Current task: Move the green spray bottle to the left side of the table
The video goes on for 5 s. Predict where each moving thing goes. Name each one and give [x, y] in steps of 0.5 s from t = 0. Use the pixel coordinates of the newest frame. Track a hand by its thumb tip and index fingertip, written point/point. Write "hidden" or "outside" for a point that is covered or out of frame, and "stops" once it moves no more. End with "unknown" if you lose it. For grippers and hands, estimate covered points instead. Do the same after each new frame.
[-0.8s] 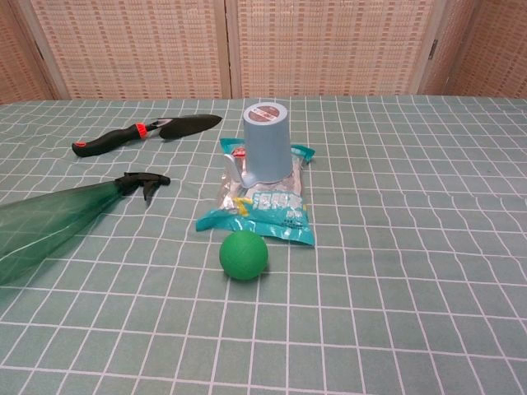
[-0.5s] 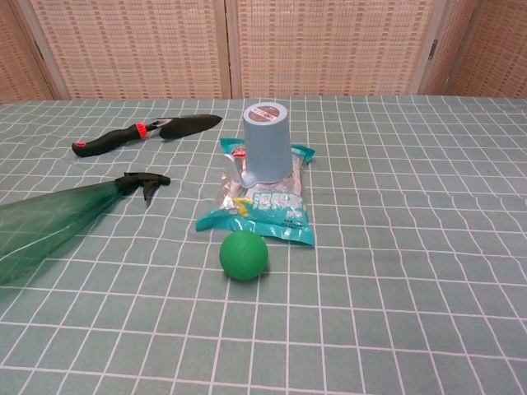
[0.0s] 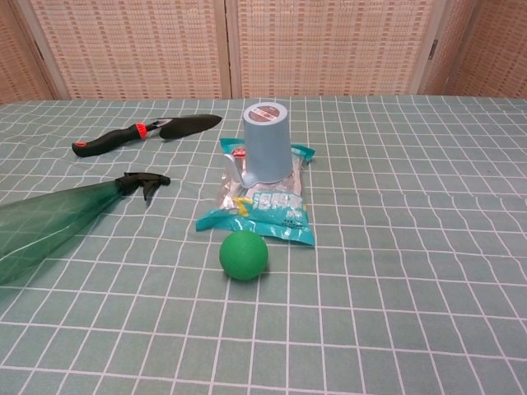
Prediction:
robot hand with black fingers: outside outside outside [62, 15]/[49, 167] [110, 50]/[78, 169] [142, 62]/[107, 171] [124, 75]/[94, 179] [122, 97]/[91, 193] [132, 97]/[104, 197] [139, 98]/[111, 198] [137, 112]/[105, 206]

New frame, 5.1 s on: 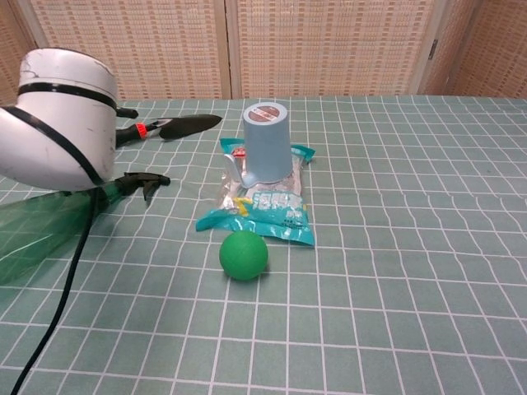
green spray bottle: [54, 223] [48, 224] [29, 122] [22, 67] [19, 77] [19, 94] [17, 125] [15, 145] [16, 148] [20, 154] [20, 154]
robot hand with black fingers: [136, 114]/[104, 207] [127, 124]/[91, 216] [62, 36]/[51, 120] outside outside outside outside outside outside outside outside

